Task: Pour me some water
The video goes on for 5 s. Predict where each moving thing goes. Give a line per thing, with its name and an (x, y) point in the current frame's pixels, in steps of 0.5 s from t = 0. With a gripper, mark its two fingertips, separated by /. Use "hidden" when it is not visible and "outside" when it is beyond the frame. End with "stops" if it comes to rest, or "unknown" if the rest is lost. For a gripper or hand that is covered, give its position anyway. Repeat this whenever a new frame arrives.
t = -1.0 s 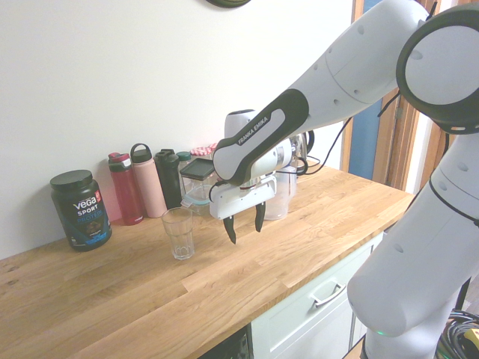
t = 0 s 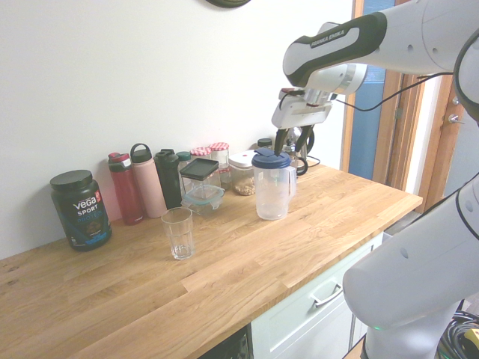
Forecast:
clear pitcher with blue lid: (273, 185) (273, 185) (273, 185) (273, 185) (273, 185) (273, 183) (269, 176) (256, 171) (237, 187) (220, 196) (212, 189)
robot gripper: (277, 156)/(296, 151) (287, 173)/(304, 167) (281, 181)/(298, 175) (277, 184)/(292, 178) (282, 183)/(288, 180) (283, 183)/(287, 181) (282, 175)/(285, 173) (273, 165)/(277, 163) (254, 176)/(258, 173) (236, 182)/(239, 178) (224, 174)/(227, 171)

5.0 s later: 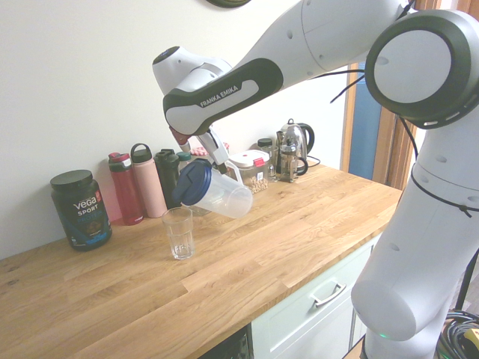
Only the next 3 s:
clear pitcher with blue lid: (212, 189) (215, 188) (213, 182) (217, 171) (244, 158) (264, 161) (280, 170)
robot gripper: (224, 174)/(227, 171) (227, 174)/(230, 171) (226, 167)/(229, 164) (234, 156)/(236, 153) (262, 147)/(265, 145) (280, 155)/(284, 153) (293, 168)/(298, 166)

